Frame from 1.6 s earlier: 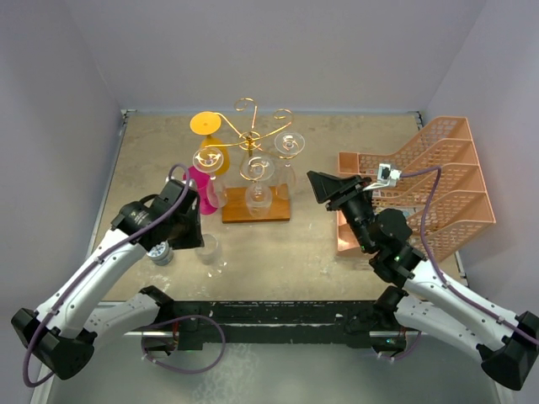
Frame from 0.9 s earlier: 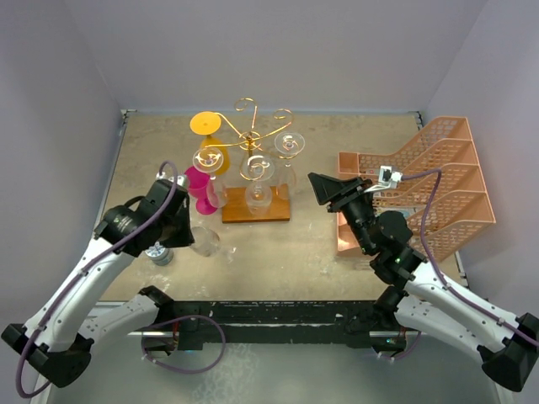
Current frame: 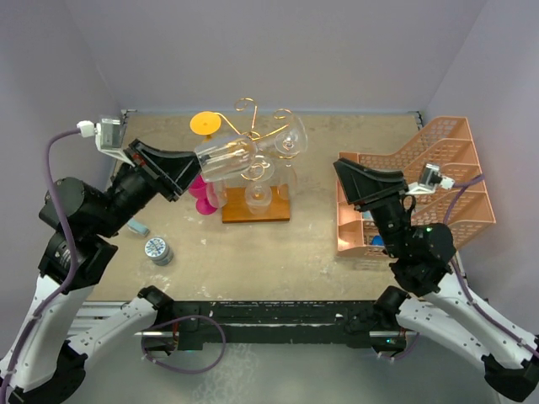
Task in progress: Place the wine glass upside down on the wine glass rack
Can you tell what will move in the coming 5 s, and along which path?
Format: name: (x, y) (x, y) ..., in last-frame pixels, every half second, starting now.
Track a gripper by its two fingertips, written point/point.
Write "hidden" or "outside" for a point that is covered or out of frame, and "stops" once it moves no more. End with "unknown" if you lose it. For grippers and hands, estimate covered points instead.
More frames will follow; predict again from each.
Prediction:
clear wine glass: (248, 150) (266, 125) (282, 103) (286, 103) (290, 108) (298, 113) (316, 111) (336, 112) (350, 125) (349, 140) (335, 151)
robot's left gripper: (211, 151)/(211, 152) (222, 114)/(222, 114) (248, 112)/(248, 112) (250, 111)/(250, 111) (255, 119)/(255, 119) (253, 122)/(253, 122) (229, 119)/(231, 122) (266, 112)/(267, 111) (311, 125)/(314, 125) (324, 135)/(328, 134) (325, 137)/(329, 135)
robot's right gripper: (337, 160)/(341, 157) (331, 151)/(330, 144) (314, 120)/(306, 120) (295, 92)/(289, 96) (293, 87)/(290, 89) (298, 89)/(298, 89) (330, 87)/(331, 86) (329, 88)/(331, 88) (351, 106)/(353, 106) (335, 129)/(337, 128) (325, 137)/(327, 136)

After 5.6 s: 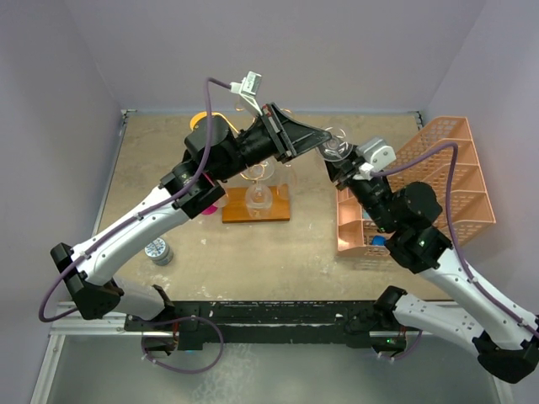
clear wine glass: (332, 153) (333, 122) (309, 86) (297, 87) (280, 105) (279, 118) (277, 131) (281, 132) (284, 129) (279, 127) (275, 127)
robot's left gripper: (329, 133)/(329, 133) (328, 106)/(328, 106) (302, 59)/(302, 59) (284, 64)/(285, 64) (272, 89)/(272, 88) (266, 99)/(267, 99) (273, 113)/(273, 113) (285, 109)/(285, 109) (289, 107)/(289, 107) (284, 106)/(284, 105) (280, 105)/(280, 105)
robot's right gripper: (320, 142)/(328, 137) (392, 153)/(422, 137) (380, 158)/(405, 140) (368, 156)/(388, 141) (363, 155)/(382, 141) (359, 156)/(378, 142) (348, 155)/(367, 141) stops

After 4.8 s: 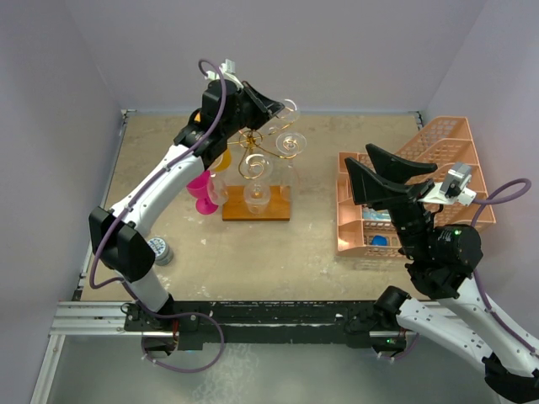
pink wine glass: (200, 189) (200, 189) (200, 189) (200, 189) (200, 189) (200, 189) (196, 188) (185, 187) (154, 163) (158, 121) (191, 96)
robot's left gripper: (281, 106)/(281, 105) (276, 106)/(276, 105) (262, 110)/(268, 106) (226, 96)/(237, 92) (138, 156)/(157, 146) (165, 189)/(180, 182) (176, 189)/(185, 184) (174, 187)/(174, 187) (136, 167)/(136, 167) (131, 124)/(131, 124) (165, 101)/(165, 101)
robot's right gripper: (346, 155)/(365, 143) (346, 155)/(365, 143) (346, 155)/(365, 142) (345, 156)/(364, 143) (335, 152)/(352, 143) (351, 157)/(363, 150) (350, 160)/(361, 154) (351, 160)/(362, 154) (330, 160)/(342, 153) (309, 150)/(315, 143) (287, 107)/(285, 106)

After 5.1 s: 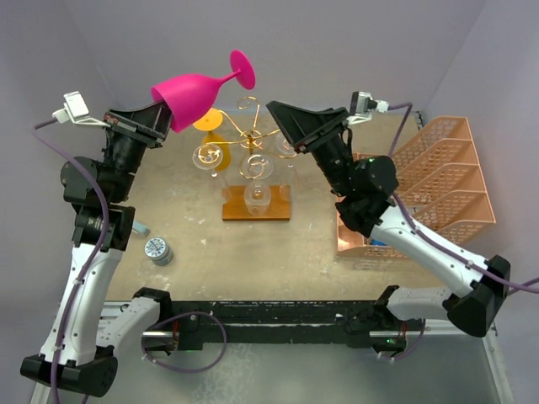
pink wine glass: (202, 93) (209, 96) (215, 100) (219, 105) (222, 109) (202, 126) (175, 154) (173, 157) (165, 150) (158, 136) (170, 113)
robot's left gripper: (174, 97)/(174, 97) (185, 98)/(185, 98) (189, 105)/(189, 105) (190, 111)/(190, 111) (163, 137)/(170, 135) (102, 149)/(113, 145) (142, 132)/(149, 131) (170, 134)/(174, 132) (170, 136)/(171, 136) (156, 121)/(156, 121) (175, 89)/(176, 89)
robot's right gripper: (271, 102)/(269, 102) (243, 82)/(241, 90) (239, 84)/(237, 90) (240, 88)/(240, 89) (244, 95)/(245, 95) (222, 104)/(224, 103) (173, 147)/(175, 144) (171, 149)/(173, 146) (165, 152)/(172, 144) (197, 164)/(214, 141) (274, 157)/(290, 136)

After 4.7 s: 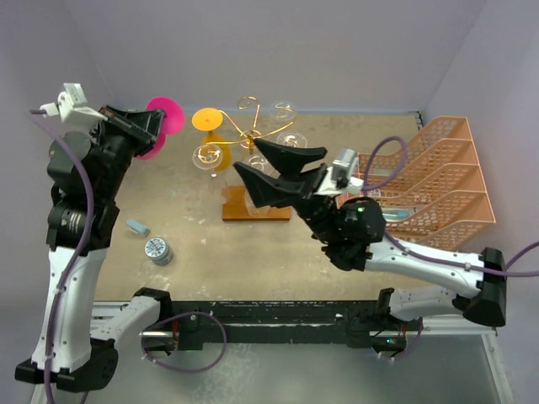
pink wine glass: (156, 129) (183, 99) (208, 92) (223, 95) (227, 106) (229, 111) (231, 112) (233, 113) (235, 114) (247, 119) (248, 113)
robot's left gripper: (162, 109)/(162, 109) (192, 79)/(192, 79) (214, 69)/(214, 69) (225, 77)/(225, 77) (226, 85)/(226, 85) (231, 91)/(231, 91) (235, 92)/(235, 91) (235, 93)/(235, 92) (237, 92)/(237, 92) (252, 99)/(252, 98) (252, 90)/(252, 90)
robot's right gripper: (237, 161)/(254, 139) (280, 162)/(295, 142) (278, 168)/(292, 151) (277, 173)/(290, 157) (277, 174)/(289, 157) (274, 175)/(286, 159) (274, 175)/(286, 159) (274, 175)/(286, 159) (274, 175)/(286, 159) (275, 176)/(286, 160) (280, 178)/(290, 162)

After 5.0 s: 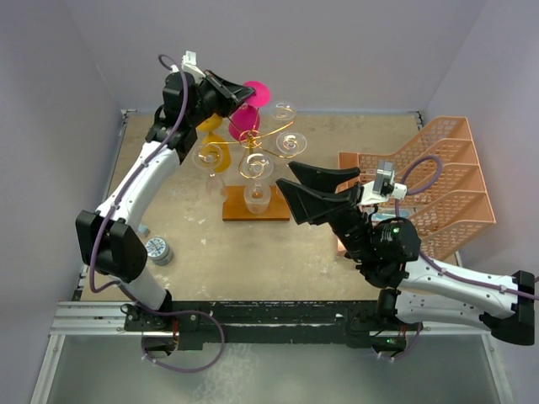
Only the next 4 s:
pink wine glass: (248, 112) (245, 110) (239, 113) (234, 115) (241, 122) (246, 127) stops
robot's left gripper: (252, 90)/(252, 90) (251, 88)/(251, 88) (246, 92)/(246, 92) (241, 95)/(241, 94) (232, 95)/(236, 91) (215, 91)/(227, 83) (173, 97)/(190, 91) (146, 178)/(166, 171) (114, 184)/(137, 176)
robot's right gripper: (280, 178)/(290, 162) (279, 179)/(290, 162) (279, 179)/(290, 163) (279, 180)/(290, 164) (279, 180)/(289, 164) (272, 176)/(284, 164) (282, 167)/(296, 166) (322, 168)/(337, 173) (367, 162)/(378, 167)

